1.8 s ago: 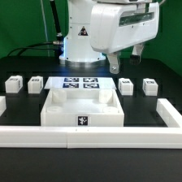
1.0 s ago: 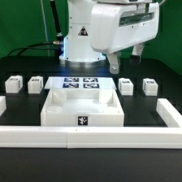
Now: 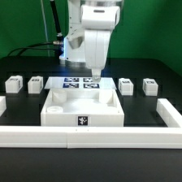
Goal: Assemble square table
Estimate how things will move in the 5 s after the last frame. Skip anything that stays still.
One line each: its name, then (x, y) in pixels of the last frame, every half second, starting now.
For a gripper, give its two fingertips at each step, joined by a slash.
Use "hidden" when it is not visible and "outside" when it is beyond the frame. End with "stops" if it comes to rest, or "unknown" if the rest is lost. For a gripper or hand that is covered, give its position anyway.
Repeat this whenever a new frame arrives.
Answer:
white square tabletop: (82, 107) (82, 107) (82, 108) (83, 110) (84, 110) (111, 114) (125, 116) (130, 117) stops
gripper: (96, 81)/(96, 72) (83, 99)/(81, 88) (81, 102)/(80, 94) (80, 99)/(80, 98) (80, 99)/(80, 98) (101, 102)/(101, 101) (122, 107)/(121, 106) (122, 109)/(120, 102) (124, 112)/(119, 99) (124, 112)/(119, 99) (129, 97)/(134, 86)

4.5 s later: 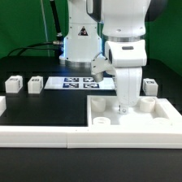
white table leg: (150, 87) (150, 87) (150, 87) (150, 87) (150, 87) (150, 87) (150, 87) (151, 87) (152, 86) (150, 80) (142, 54)
gripper: (124, 112)/(119, 99) (129, 97)/(134, 86) (137, 91)/(153, 84) (145, 87)/(169, 84) (147, 85)/(172, 84) (140, 82)/(164, 82) (140, 84)/(163, 84) (145, 85)/(163, 86) (149, 85)/(159, 86) (144, 80)/(154, 80) (137, 55)/(148, 55)

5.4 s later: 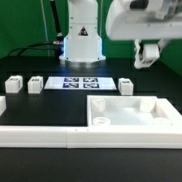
white table leg: (147, 56) (155, 63) (162, 69) (166, 73) (160, 80) (159, 90) (165, 98) (166, 103) stops
gripper: (143, 51)/(156, 50) (157, 50)/(171, 49) (157, 62)/(172, 60) (158, 66)/(173, 64) (147, 74)/(162, 72) (154, 82)/(169, 80) (158, 90)/(173, 88) (157, 96)/(172, 95) (157, 96)/(172, 94) (148, 96)/(180, 94) (148, 96)/(180, 94)

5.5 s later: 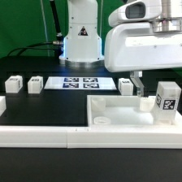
gripper: (149, 96)/outside (148, 101)/outside (156, 102)/(177, 101) (158, 101)/(175, 103) (154, 101)/(168, 105) (155, 97)/(163, 103) (151, 94)/(171, 104) (151, 92)/outside (153, 98)/outside (158, 99)/(180, 99) (158, 97)/(175, 100)

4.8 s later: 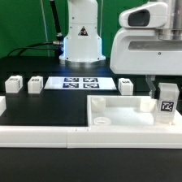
gripper: (160, 99)/(177, 100) (158, 95)/(171, 100) (163, 95)/(168, 100) (159, 91)/(174, 100) (149, 93)/(180, 103) (150, 100)/outside (160, 101)/outside (159, 101)/(174, 104) (163, 101)/(169, 105) (161, 95)/(180, 102) (155, 95)/outside

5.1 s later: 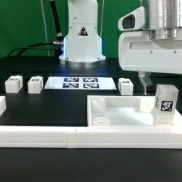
gripper: (154, 95)/outside (152, 104)/outside (158, 104)/(175, 104) (156, 103)/(169, 106) (165, 104)/(169, 108) (161, 102)/(177, 110) (154, 103)/outside (146, 105)/(180, 105) (155, 105)/(172, 106) (159, 103)/(168, 108) (162, 103)/(165, 108)

